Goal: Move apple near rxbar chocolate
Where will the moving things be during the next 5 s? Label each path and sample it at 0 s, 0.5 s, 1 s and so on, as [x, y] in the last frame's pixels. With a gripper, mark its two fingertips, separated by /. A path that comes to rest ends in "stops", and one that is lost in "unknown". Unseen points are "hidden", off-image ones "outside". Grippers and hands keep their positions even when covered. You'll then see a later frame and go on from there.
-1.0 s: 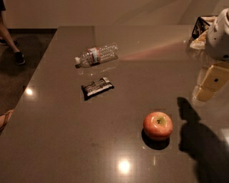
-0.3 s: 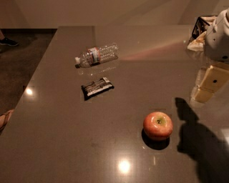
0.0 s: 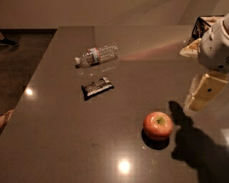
red apple: [158, 126] [158, 126] [158, 126] [158, 125] [157, 123] [155, 112] [145, 93] [135, 83] [126, 78] [122, 78] [122, 81]
robot gripper: [181, 53]/[187, 112] [163, 71]/[171, 134] [150, 90]/[160, 152] [150, 98]/[159, 152] [151, 108]/[157, 141] [148, 99]/[153, 130] [140, 82]/[143, 109] [132, 73]/[134, 98] [124, 68]/[125, 92] [120, 69]/[120, 92] [120, 71]/[120, 94]

